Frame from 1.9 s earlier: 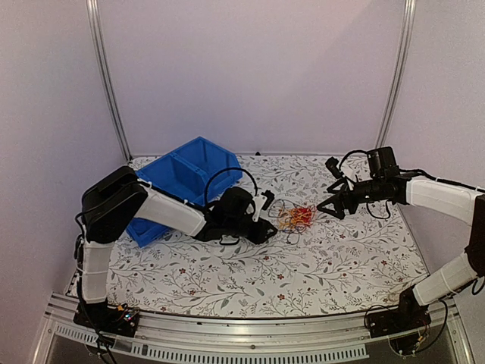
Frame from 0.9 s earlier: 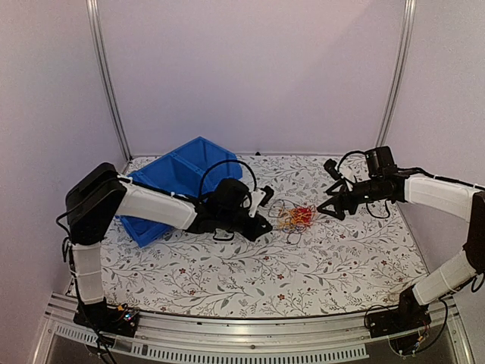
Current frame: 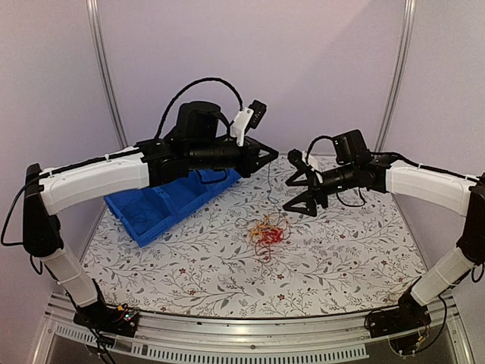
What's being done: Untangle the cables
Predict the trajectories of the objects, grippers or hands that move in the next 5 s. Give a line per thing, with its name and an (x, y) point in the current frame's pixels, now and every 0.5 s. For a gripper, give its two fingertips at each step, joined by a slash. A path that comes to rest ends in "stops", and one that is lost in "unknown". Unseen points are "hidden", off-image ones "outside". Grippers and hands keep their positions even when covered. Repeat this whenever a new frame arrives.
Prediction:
blue cable: (264, 215) (262, 200) (250, 145) (250, 125) (252, 105) (252, 144) (253, 184) (250, 203) (244, 206) (237, 212) (220, 253)
yellow cable: (261, 228) (264, 214) (259, 164) (268, 150) (279, 137) (282, 163) (285, 191) (291, 200) (299, 198) (316, 198) (326, 202)
yellow cable: (266, 231) (268, 227) (265, 229) (304, 212) (344, 195) (347, 197) stops
red cable bundle: (270, 237) (271, 234) (269, 237) (306, 217) (344, 196) (347, 197) stops
robot's left gripper: (277, 155)/(277, 155) (281, 125)/(282, 125) (251, 41)/(252, 41) (206, 1)/(206, 1) (193, 15)/(194, 15) (131, 13)/(131, 13) (224, 112)/(225, 112) (228, 162)/(228, 162) (220, 164)/(221, 164) (182, 188)/(182, 188) (172, 222)/(173, 222)
robot's right gripper: (284, 208)/(287, 185) (268, 215)/(269, 202) (268, 226)/(269, 225) (302, 206)/(302, 205) (351, 191)/(351, 191) (356, 196)/(357, 196) (346, 178)/(357, 172) (297, 217)/(302, 201) (289, 223)/(290, 220) (335, 200)/(335, 200) (338, 201)/(343, 196)

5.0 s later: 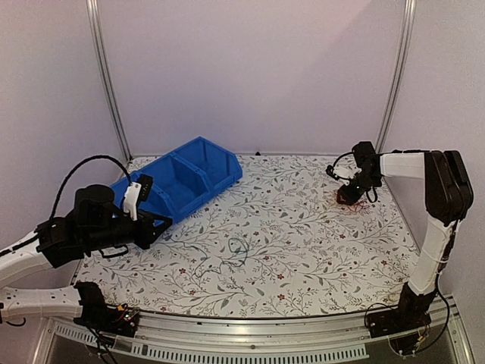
blue cable: (220, 253) (220, 253) (220, 253) (220, 253) (222, 245) (227, 227) (239, 210) (256, 201) (248, 200) (226, 202) (175, 169)
robot's left gripper: (172, 222)/(172, 222) (174, 235)/(175, 235) (175, 232)/(175, 232) (176, 232)/(176, 232) (176, 232)/(177, 232) (172, 248)/(172, 248) (164, 265)/(164, 265) (161, 268)/(161, 268) (166, 264)/(166, 264) (171, 215)/(172, 215) (116, 117)/(116, 117)
robot's right gripper: (337, 202)/(343, 196) (273, 217)/(275, 203) (256, 237)/(257, 226) (242, 253)/(241, 242) (238, 252)/(238, 252) (247, 202)/(247, 201) (307, 149)/(307, 148) (348, 134)/(348, 133) (363, 127)/(363, 127) (308, 157)/(308, 157) (240, 172)/(240, 172)

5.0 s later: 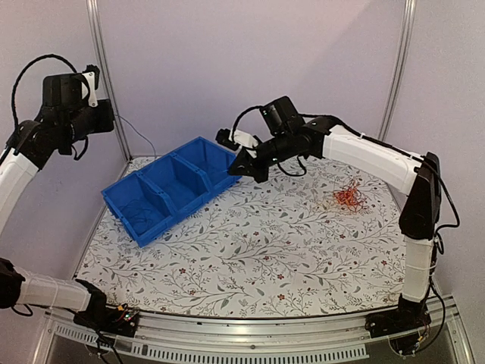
blue cable: (170, 165) (134, 171) (129, 172) (132, 189) (134, 204) (136, 212) stops
yellow cable: (327, 202) hidden hidden hidden (327, 202) (327, 202) (327, 202) (327, 202) (327, 202) (322, 196) (306, 179)
yellow cable: (349, 199) hidden (349, 199) (349, 199) (349, 199) (349, 199) (349, 199) (349, 199) (349, 199) (343, 199) (322, 203)
red cable bundle: (349, 197) hidden (349, 197) (349, 197) (349, 197) (349, 197) (349, 197) (349, 197) (349, 197) (344, 198) (323, 203)
robot's left gripper: (109, 111)/(110, 111) (95, 97)/(95, 97) (96, 96)/(97, 96) (96, 107)/(96, 107) (110, 155)/(110, 154) (125, 190)/(129, 189) (121, 161)/(133, 158) (181, 170)/(192, 173) (217, 196)/(228, 202) (231, 204)/(243, 210) (268, 181)/(283, 186)
robot's right gripper: (229, 174)/(229, 173) (174, 193)/(174, 192) (155, 211)/(159, 192) (204, 214)/(207, 186) (310, 197)/(321, 180) (328, 206)/(340, 190) (359, 163)/(375, 156) (362, 182)/(373, 180) (329, 174)/(341, 168) (328, 182)/(328, 182) (301, 152)/(301, 151)

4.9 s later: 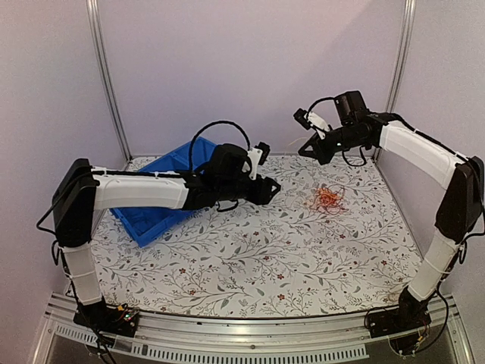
yellow cable: (307, 180) (299, 174) (317, 159) (299, 165) (296, 187) (293, 198) (286, 189) (262, 145) (236, 87) (205, 111) (207, 131)
yellow cable: (327, 199) (292, 227) (325, 215) (294, 221) (295, 224) (294, 227) (294, 227) (293, 226) (295, 225) stops
red cable bundle: (328, 199) (287, 228) (324, 219) (289, 224) (290, 226) (290, 226) (290, 227) (289, 227) (292, 225) stops
robot's left gripper: (264, 183)/(279, 189) (282, 188)/(291, 191) (291, 219)/(298, 222) (250, 209)/(263, 214) (245, 165)/(263, 182) (279, 169)/(286, 177) (273, 150)/(273, 150) (242, 96)/(243, 96) outside (170, 0)/(171, 0) (167, 62)/(167, 61)
robot's right gripper: (302, 153)/(302, 153) (299, 145)/(299, 145) (313, 91)/(314, 91) (310, 129)/(310, 128) (297, 159)/(297, 158) (291, 168)/(291, 168) (288, 202)/(293, 185) (278, 221)/(283, 212) (285, 217)/(292, 211) (292, 213)/(300, 205) (315, 179)/(322, 164)

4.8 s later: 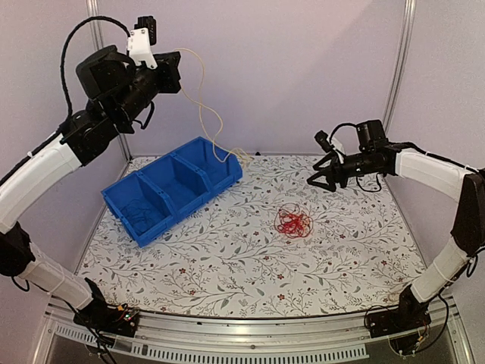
yellow cable: (214, 123) (191, 149) (175, 170) (175, 184) (182, 190) (183, 191) hidden hidden (183, 191) stops
yellow cable: (297, 224) (297, 224) (297, 224) (297, 224) (297, 224) (297, 224) (297, 224) (297, 223) (291, 211) (308, 161) (350, 86)
red cable bundle: (293, 222) (293, 222) (293, 222) (293, 222) (293, 222) (293, 222) (293, 222) (293, 222) (283, 218) (276, 218) (282, 226)
robot's left gripper: (178, 55)/(178, 55) (157, 79)/(157, 79) (154, 113)/(154, 113) (162, 153)/(162, 153) (162, 171)/(171, 169) (172, 144)/(185, 143) (197, 182)/(209, 182) (222, 197)/(236, 199) (255, 193)/(272, 196) (288, 198)/(302, 200) (288, 213)/(300, 213)
robot's right gripper: (308, 182)/(314, 169) (324, 197)/(331, 183) (324, 203)/(331, 188) (324, 204)/(331, 189) (324, 206)/(331, 191) (314, 198)/(321, 189) (286, 212)/(292, 203) (285, 211)/(286, 210) (287, 187)/(287, 187) (289, 179)/(289, 179) (352, 53)/(352, 53)

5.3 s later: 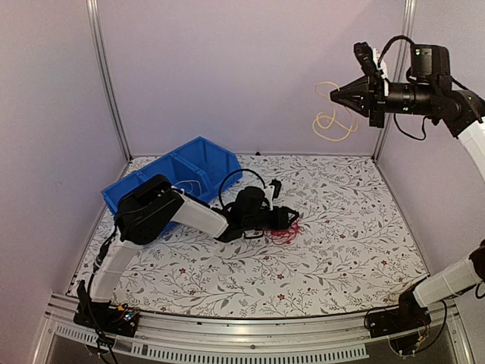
yellow cable: (333, 117) (324, 153) (314, 185) (307, 192) (307, 193) (306, 194) (287, 186) (236, 174) (187, 171) (179, 189) (178, 194)
robot's left gripper: (286, 213)/(297, 214) (269, 153)/(281, 157) (274, 161)/(287, 176) (286, 166)/(289, 171) (284, 167)/(291, 178) (288, 170)/(291, 175) (279, 173)/(279, 173) (203, 133)/(204, 133) (161, 145)/(162, 145) (162, 173)/(171, 174) (163, 144)/(177, 146)
robot's right gripper: (333, 96)/(333, 96) (320, 148)/(320, 148) (308, 168)/(308, 168) (301, 182)/(300, 181) (299, 180)/(299, 180) (298, 179)/(298, 178) (311, 187)/(313, 175) (329, 215)/(334, 206) (328, 216)/(334, 206) (328, 217)/(334, 208) (324, 214)/(329, 205)

